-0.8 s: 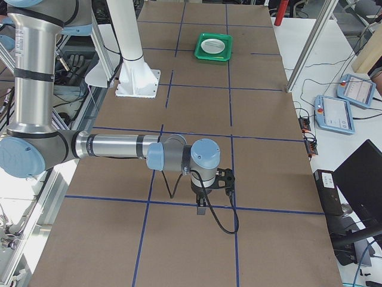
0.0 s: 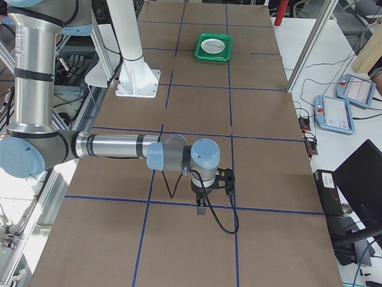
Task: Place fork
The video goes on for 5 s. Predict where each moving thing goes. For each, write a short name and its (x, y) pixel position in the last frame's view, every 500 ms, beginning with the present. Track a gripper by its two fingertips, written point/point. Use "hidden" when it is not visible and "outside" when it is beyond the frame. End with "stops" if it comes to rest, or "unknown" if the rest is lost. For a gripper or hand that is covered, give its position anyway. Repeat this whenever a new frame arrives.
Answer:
right gripper: outside (216, 20)/(216, 18) (215, 26)/(215, 24) (214, 36)/(214, 34) (213, 46)/(213, 44) (213, 48)/(213, 46) (213, 48)/(213, 47) (213, 46)/(213, 45) (212, 43)/(212, 41) (212, 39)/(212, 38) (213, 38)/(213, 37)

